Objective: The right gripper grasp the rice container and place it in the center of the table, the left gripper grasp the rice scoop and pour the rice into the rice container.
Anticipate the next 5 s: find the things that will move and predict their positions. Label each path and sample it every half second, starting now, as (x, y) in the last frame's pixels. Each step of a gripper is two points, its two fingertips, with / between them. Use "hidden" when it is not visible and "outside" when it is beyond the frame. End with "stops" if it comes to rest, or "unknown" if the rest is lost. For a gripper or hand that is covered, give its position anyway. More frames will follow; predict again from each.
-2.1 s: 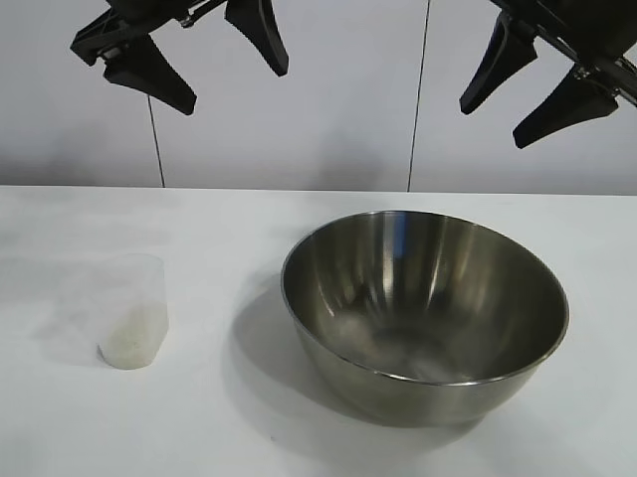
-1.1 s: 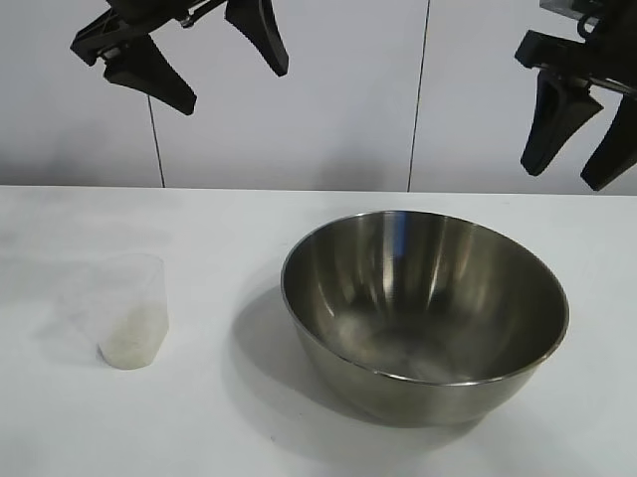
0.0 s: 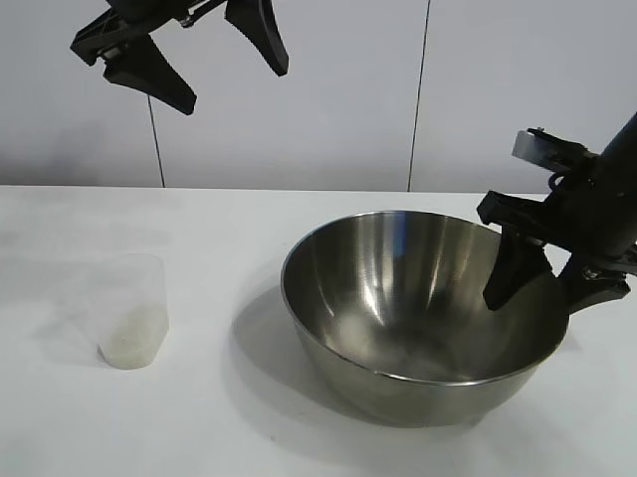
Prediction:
stainless steel bowl: (424, 316) (412, 306) (365, 278) (321, 301) (303, 313) stops
left gripper: (190, 111)/(284, 73) (190, 111)/(284, 73) (190, 111)/(284, 73) (190, 111)/(284, 73) (190, 111)/(284, 73) (190, 111)/(284, 73) (190, 111)/(284, 73) (190, 111)/(284, 72) (193, 104)/(285, 66) (195, 98)/(287, 58) (197, 86)/(288, 45)
right gripper: (492, 306)/(557, 316) (503, 312)/(528, 311) (459, 290)/(478, 291) (423, 310)/(441, 309) (412, 304)/(435, 305) (446, 220)/(489, 233) (480, 137)/(542, 161) (468, 120)/(532, 152) stops

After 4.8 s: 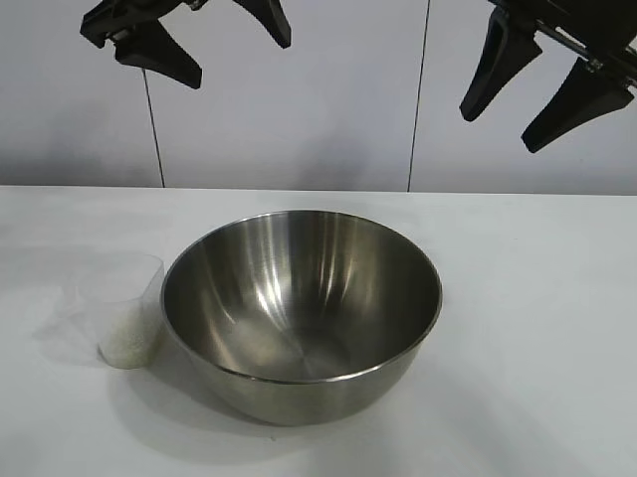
left gripper: (197, 86)/(288, 46) (198, 85)/(288, 44) (169, 77)/(258, 42) outside (95, 76)/(78, 68) (73, 109)/(56, 102) (25, 176)/(12, 168) (8, 249)/(3, 240) (32, 310)/(15, 303) (52, 355)/(26, 347) (70, 367)/(43, 357)

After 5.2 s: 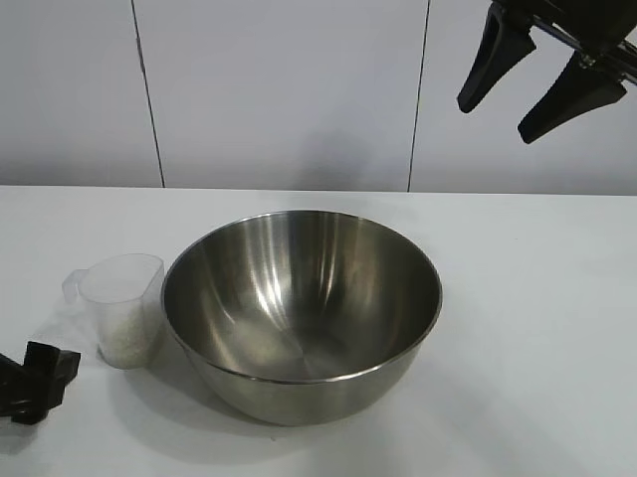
clear plastic rice scoop: (122, 308) (124, 307) (134, 304) (136, 304) (110, 298) (97, 298) (100, 298) (105, 297) (106, 297) (101, 250) (95, 188)
left gripper: (78, 364)/(52, 353) (87, 340)/(68, 324) (99, 317)/(85, 294) (100, 309)/(83, 283) (101, 309)/(66, 286) (101, 309)/(58, 288) (100, 309)/(59, 288) (100, 307)/(62, 286) (102, 304)/(63, 283) (98, 258)/(58, 235) (87, 193)/(52, 169)

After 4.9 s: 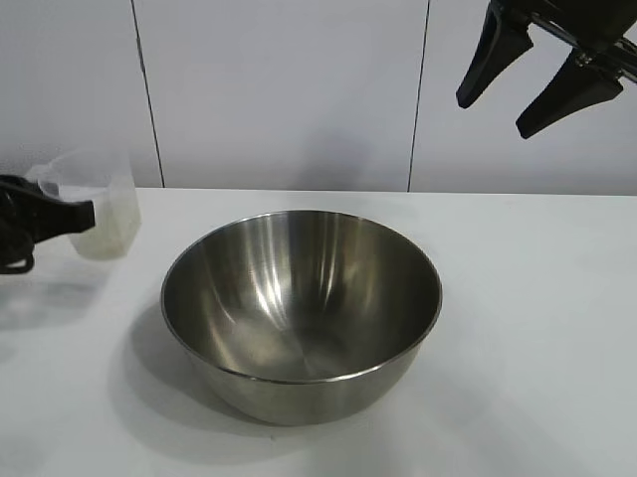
clear plastic rice scoop: (95, 204) (160, 182) (285, 199) (271, 191) (273, 180) (274, 174) (269, 173) (225, 109) (85, 111) (64, 200) (57, 283)
left gripper: (93, 215)/(52, 190) (138, 185)/(123, 154) (247, 210)/(259, 163) (223, 245)/(267, 136) (239, 218)/(299, 108) (247, 209)/(315, 93) (241, 212)/(305, 102) (229, 141)/(201, 61) (85, 65)/(49, 112) (61, 174)/(25, 198) (57, 281)/(21, 275)

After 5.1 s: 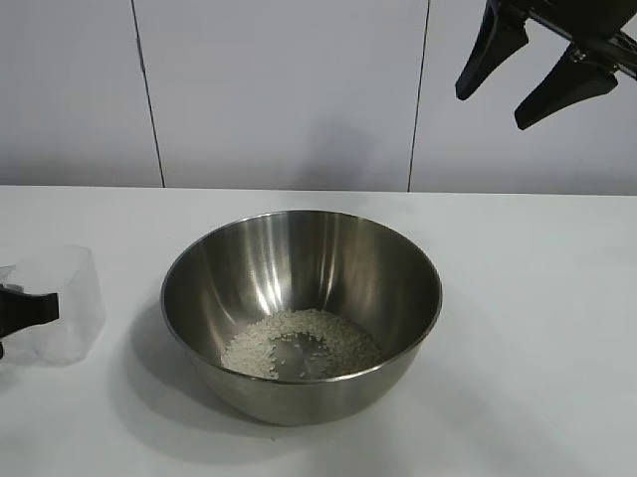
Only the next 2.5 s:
clear plastic rice scoop: (55, 303) (79, 301) stops
left gripper: (57, 307)/(20, 293) (41, 315)/(10, 290) outside (49, 91)/(34, 31) (101, 118)/(138, 82) (134, 137)/(204, 115)

